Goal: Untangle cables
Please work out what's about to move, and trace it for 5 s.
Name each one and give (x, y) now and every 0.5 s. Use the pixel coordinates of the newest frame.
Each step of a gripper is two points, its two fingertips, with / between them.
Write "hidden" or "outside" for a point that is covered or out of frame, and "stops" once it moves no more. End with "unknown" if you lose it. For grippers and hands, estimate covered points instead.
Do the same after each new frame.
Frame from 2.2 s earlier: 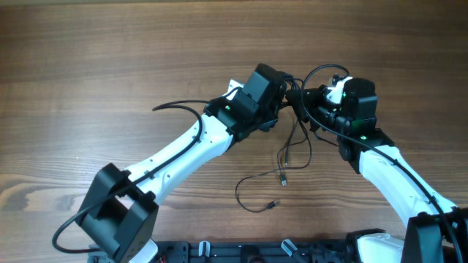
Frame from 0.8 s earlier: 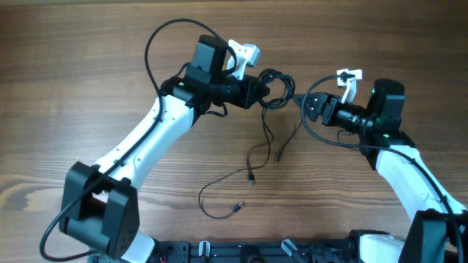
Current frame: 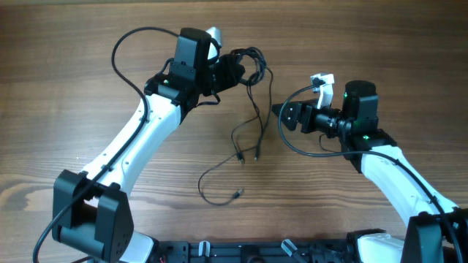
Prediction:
long coiled black cable: (244, 110) (252, 106) (256, 102) (270, 107) (276, 110) (273, 109) (254, 93) (259, 93) (265, 96) (272, 99) (272, 100)
short black cable: (262, 101) (269, 99) (269, 106) (278, 104) (280, 107) (284, 108) (270, 97) (272, 100) (274, 105) (277, 110) (277, 110)
robot's left gripper: (243, 71)/(244, 71) (254, 71)/(255, 70) (259, 71)/(260, 71) (277, 86)/(277, 86) (279, 93)/(279, 93) (287, 97)/(288, 98) (246, 70)/(246, 70) (247, 70)/(247, 69) (246, 70)/(246, 70) (260, 78)/(260, 78) (268, 81)/(268, 81)
robot's right gripper: (273, 108)/(290, 105) (261, 110)/(277, 102) (263, 114)/(263, 113) (274, 106)/(274, 106) (283, 96)/(283, 96) (285, 84)/(292, 90) (302, 87)/(309, 101) (299, 92)/(308, 113) (301, 91)/(315, 94) (260, 104)/(276, 97) (260, 99)/(264, 97)

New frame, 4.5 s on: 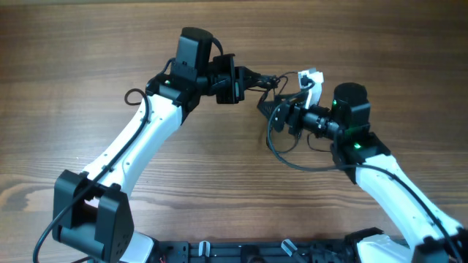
long coiled black cable: (272, 99) (272, 100) (272, 99) (250, 79) (231, 70) (245, 77) (250, 81) (245, 86) (235, 93) (229, 99) (235, 104)
short black cable: (277, 110) (277, 110) (276, 110) (268, 101) (246, 96) (252, 98) (254, 100) (251, 102) (246, 104) (261, 100) (257, 113)
robot's left gripper: (260, 78)/(260, 78) (268, 81)/(268, 81) (260, 77)/(260, 76) (241, 67)/(241, 67) (207, 53)/(207, 52) (239, 65)/(239, 64) (240, 69)/(240, 69) (242, 70)/(242, 70) (226, 79)/(226, 79) (202, 81)/(202, 81) (213, 83)/(213, 83)
robot's right gripper: (260, 104)/(276, 97) (260, 99)/(264, 97) (270, 107)/(270, 107) (288, 112)/(288, 112) (337, 120)/(338, 121) (274, 103)/(288, 100) (243, 97)/(263, 90) (243, 93)/(244, 93) (241, 101)/(241, 100) (295, 94)/(296, 94) (275, 104)/(295, 98)

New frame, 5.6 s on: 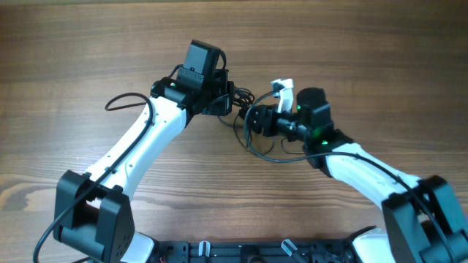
long coiled black cable: (243, 110) (232, 113) (205, 108) (227, 91) (251, 106) (259, 118) (273, 118) (276, 111) (272, 113) (266, 107) (263, 105)
short black cable: (252, 128) (245, 127) (245, 118) (254, 110) (268, 128) (276, 139) (284, 144) (284, 144) (282, 145) (277, 140) (276, 141)
robot's left gripper: (234, 92)/(234, 91) (215, 96)/(215, 96) (175, 89)/(175, 89) (210, 55)/(210, 55) (244, 96)/(244, 96) (254, 112)/(254, 112) (263, 113)/(271, 124) (254, 107)/(282, 105) (251, 102)/(252, 102) (250, 95)/(251, 95) (247, 84)/(247, 84)
robot's right gripper: (241, 112)/(249, 112) (244, 109)/(244, 109) (307, 127)/(307, 127) (306, 118)/(333, 133) (274, 110)/(294, 105) (268, 117)/(281, 103) (275, 110)/(275, 109) (280, 104)/(280, 105) (286, 108)/(293, 113) (276, 108)/(297, 107) (266, 109)/(267, 109)

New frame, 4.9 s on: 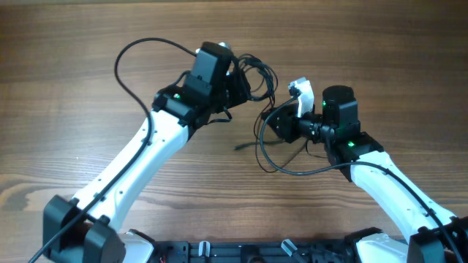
long coiled black cable: (263, 101) (262, 123) (309, 122) (317, 121) (310, 122) (297, 121) stops
short black cable: (273, 140) (284, 143) (307, 146) (309, 144) (305, 147) (301, 150) (305, 149) (308, 149) (310, 148) stops
robot's left gripper: (248, 86)/(248, 86) (238, 116)/(238, 116) (205, 107)/(226, 107) (215, 94)/(250, 85) (190, 83)/(222, 66) (157, 85)/(179, 59) (186, 88)/(216, 73) stops
robot's right gripper: (264, 114)/(270, 111) (290, 90)/(290, 90) (337, 82)/(337, 82) (324, 110)/(325, 112) (254, 135)/(254, 135) (260, 121)/(285, 120) (340, 108)/(362, 134) (355, 67)/(379, 83) (297, 80)/(314, 81) (294, 90)/(305, 89) (296, 99)/(302, 98)

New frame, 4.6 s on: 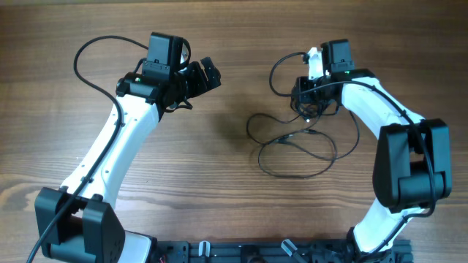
long coiled black cable: (299, 122) (299, 122) (299, 125) (275, 123) (269, 116) (265, 126) (266, 127) (267, 128) (266, 125) (266, 124) (261, 126)
short black cable: (312, 148) (312, 148) (313, 148) (301, 146) (296, 143) (294, 145) (291, 140) (288, 136) stops
robot's left gripper: (188, 89)/(219, 75) (188, 89)/(219, 75) (188, 89)/(219, 75) (188, 89)/(219, 75) (189, 89)/(219, 74) (213, 82)/(226, 77) (227, 89)/(235, 86) (224, 111)/(243, 87) (233, 120)/(253, 94) (229, 111)/(252, 88) (241, 109)/(253, 76)
robot's right gripper: (293, 92)/(304, 92) (297, 99)/(304, 99) (302, 108)/(303, 108) (277, 91)/(277, 91) (267, 85)/(267, 85) (260, 89)/(261, 89) (257, 78)/(257, 78) (256, 76)/(256, 76) (255, 74)/(256, 74) (249, 71)/(249, 71) (247, 73)/(247, 73)

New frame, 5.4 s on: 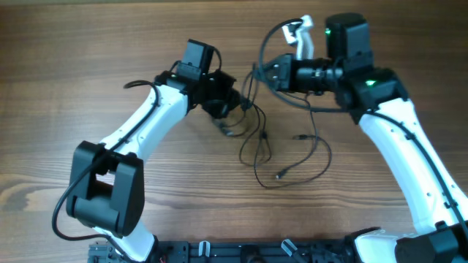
long coiled black cable: (252, 130) (192, 126) (181, 129) (186, 131) (189, 131) (200, 131) (213, 131) (216, 131) (216, 131) (205, 134) (188, 140)
short black cable: (287, 132) (281, 126) (268, 140) (268, 143) (268, 143) (268, 144) (267, 145) (264, 145) (266, 132) (314, 117) (390, 106)
robot's left gripper: (242, 100)/(242, 100) (159, 97)/(159, 97) (136, 104)/(136, 104) (156, 103)/(156, 103) (160, 103)/(160, 103) (192, 109)/(192, 109) (197, 108)/(197, 108) (197, 108)/(197, 108) (197, 109)/(197, 109) (185, 119)/(185, 119) (146, 121)/(146, 121)
robot's right gripper: (262, 73)/(262, 73) (365, 95)/(365, 95) (388, 99)/(389, 100) (320, 91)/(347, 108) (249, 109)/(263, 110) (247, 118)/(254, 121) (237, 126)/(244, 129) (232, 126)/(239, 129) (230, 112)/(230, 112) (345, 17)/(346, 17) (467, 25)/(467, 26)

